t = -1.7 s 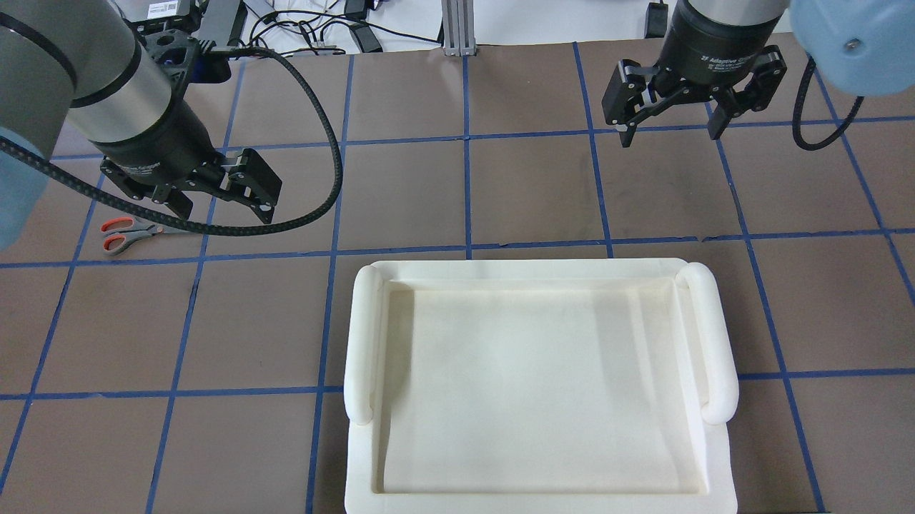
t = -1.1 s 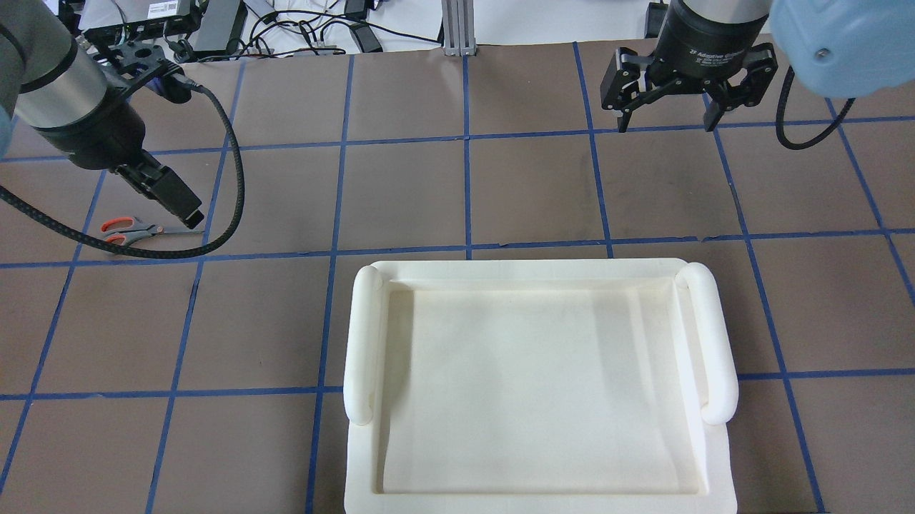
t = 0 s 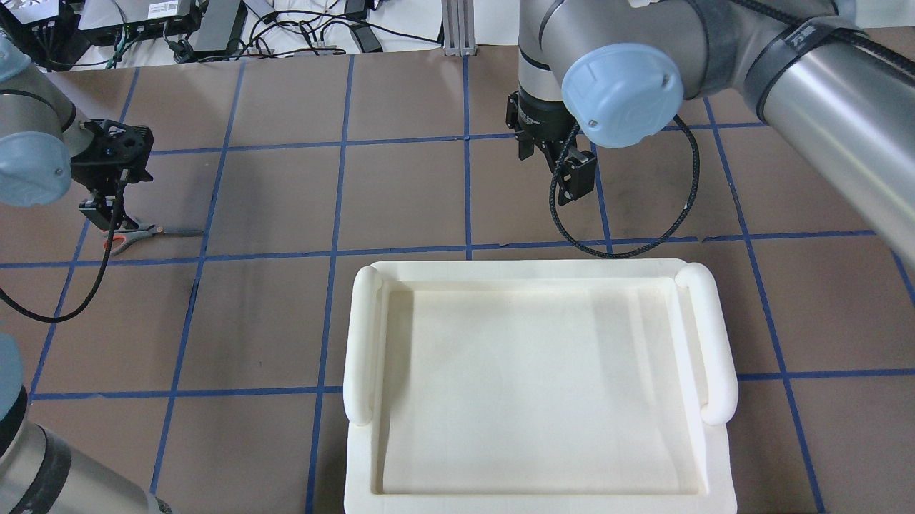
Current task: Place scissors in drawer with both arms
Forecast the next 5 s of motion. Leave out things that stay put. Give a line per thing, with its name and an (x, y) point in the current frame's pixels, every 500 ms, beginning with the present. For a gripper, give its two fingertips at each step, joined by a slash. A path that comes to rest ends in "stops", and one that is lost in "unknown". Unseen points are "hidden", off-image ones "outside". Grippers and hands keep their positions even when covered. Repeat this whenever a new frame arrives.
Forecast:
orange-handled scissors: (146, 234) (146, 234) (146, 234) (146, 234) (146, 234) (146, 234) (146, 232) (146, 228) (144, 223) (142, 213) (146, 201)
robot's left gripper: (150, 184)/(137, 227) (151, 185)/(143, 227) (155, 186)/(141, 229) (155, 200)/(138, 241) (151, 206)/(138, 246) (157, 213)/(143, 251) (158, 215)/(145, 248) (154, 221)/(148, 238) (152, 219)/(146, 235) (150, 209)/(144, 225) (155, 190)/(148, 207)
robot's right gripper: (530, 158)/(566, 200) (503, 193)/(523, 236) (499, 216)/(511, 257) (502, 225)/(512, 264) (506, 234)/(512, 272) (507, 234)/(511, 272) (510, 239)/(513, 276) (514, 248)/(516, 284) (514, 251)/(517, 287) stops

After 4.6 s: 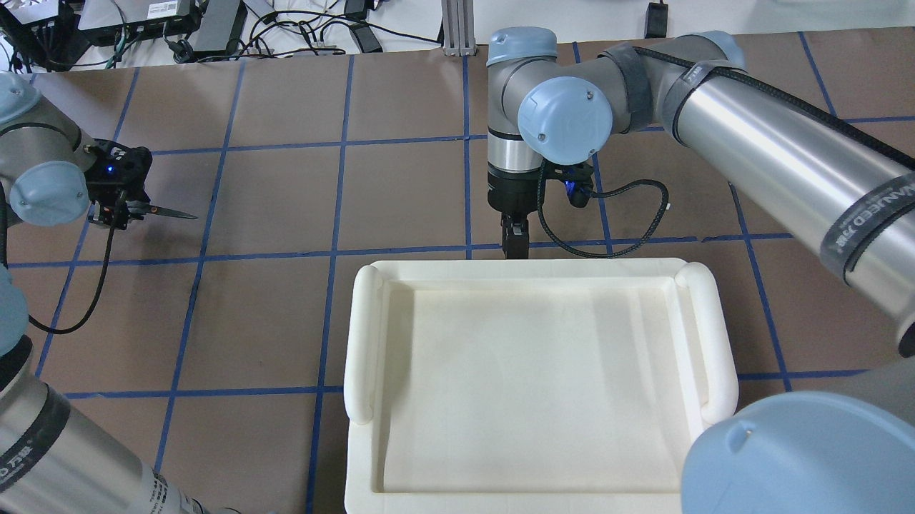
orange-handled scissors: (142, 210) (147, 198) (164, 188) (184, 178) (207, 173) (234, 177) (247, 182) (251, 183) (264, 184) (269, 185) (273, 188)
wooden drawer with white handle: hidden hidden hidden hidden (509, 310) (508, 300) (508, 292) (508, 283) (508, 271) (509, 266) (512, 253)
robot's left gripper: (150, 204)/(144, 221) (156, 189)/(149, 206) (168, 179)/(161, 197) (194, 168)/(186, 186) (212, 163)/(204, 182) (243, 173)/(235, 192) (253, 177)/(246, 196) (257, 177)/(249, 197) (268, 178)/(262, 198) (276, 181)/(270, 201) (276, 183)/(270, 203)
robot's right gripper: (513, 255)/(515, 290) (511, 255)/(513, 289) (506, 241)/(510, 277) (504, 232)/(510, 268) (501, 219)/(509, 256) (498, 209)/(507, 246) (498, 198)/(508, 236) (496, 189)/(506, 225) (494, 178)/(505, 214) (496, 172)/(508, 208) (496, 163)/(509, 199)

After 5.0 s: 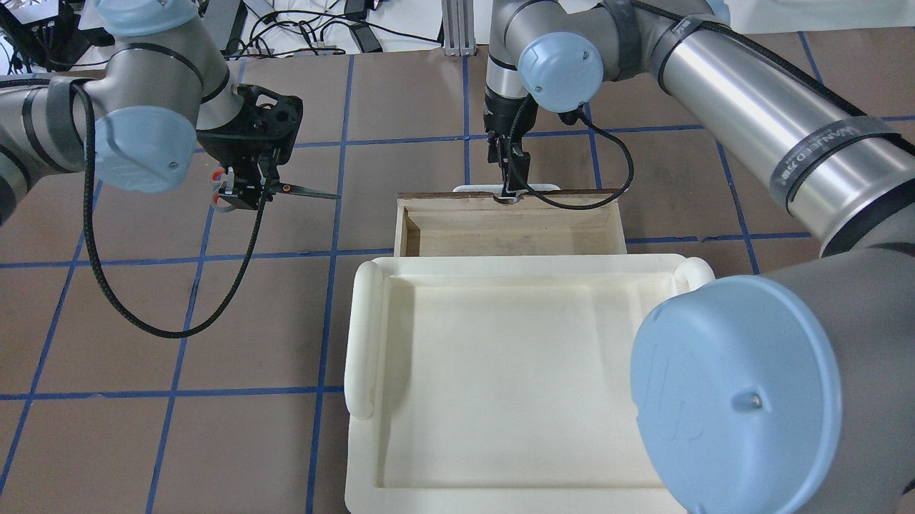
orange-handled scissors: (273, 188) (273, 190) (273, 190) (273, 189) (278, 187) (348, 198) (429, 223) (468, 232) (489, 240) (501, 246) (502, 248)
robot's left gripper: (276, 183)/(270, 203) (277, 184)/(271, 204) (276, 184)/(270, 204) (277, 185)/(271, 204) (280, 180)/(274, 200) (345, 187)/(342, 210) (427, 213)/(428, 238) (462, 223)/(464, 247) (484, 234)/(486, 257) (492, 240)/(494, 262) (493, 242)/(495, 264)
robot's right gripper: (496, 163)/(509, 198) (500, 158)/(513, 193) (503, 155)/(516, 191) (504, 137)/(518, 176) (523, 106)/(557, 144) (577, 87)/(637, 112) (642, 97)/(716, 99) (702, 83)/(782, 82) (706, 90)/(787, 90) (687, 97)/(766, 101) (681, 109)/(758, 106)

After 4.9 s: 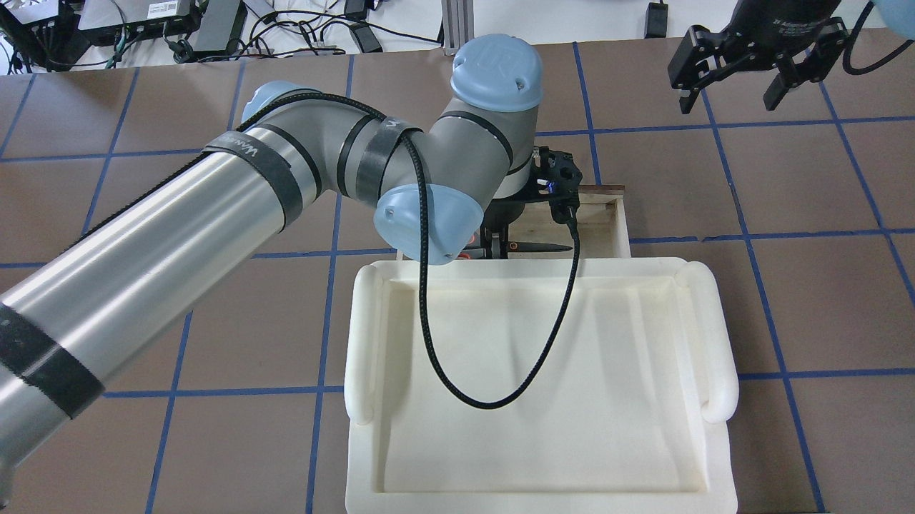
robot's left gripper: (493, 241)/(494, 263) (494, 246)/(495, 267) (493, 252)/(494, 273) (493, 254)/(495, 275) (505, 256)/(506, 276) (507, 255)/(509, 277) (507, 252)/(509, 277) (506, 207)/(511, 235) (454, 171)/(467, 201) (332, 133)/(364, 173) (247, 132)/(295, 165)
robot's right gripper: (686, 107)/(764, 104) (670, 112)/(746, 111) (663, 114)/(739, 116) (644, 127)/(721, 131) (644, 135)/(720, 139) (648, 136)/(725, 139) (654, 136)/(732, 138) stops

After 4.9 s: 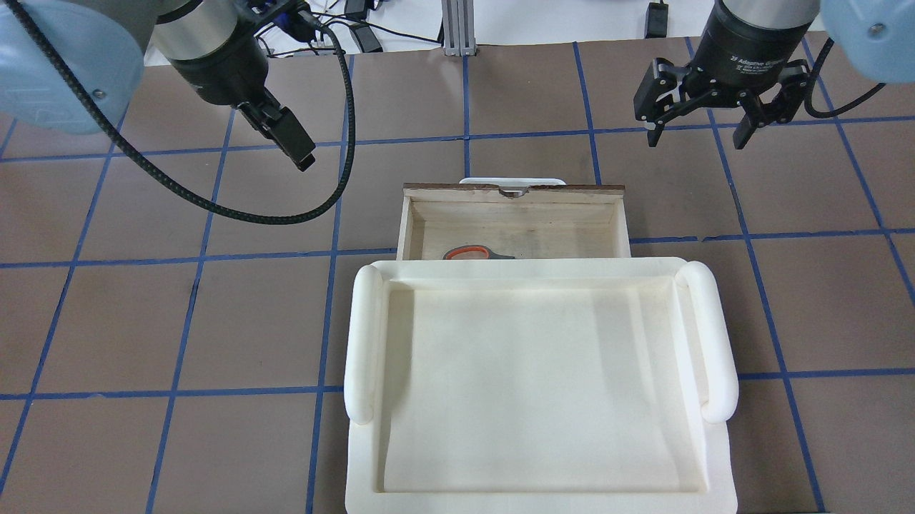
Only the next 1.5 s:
robot's left gripper: (265, 129)/(308, 165) (202, 137)/(269, 159) (195, 175)/(271, 179) (192, 186)/(271, 184)

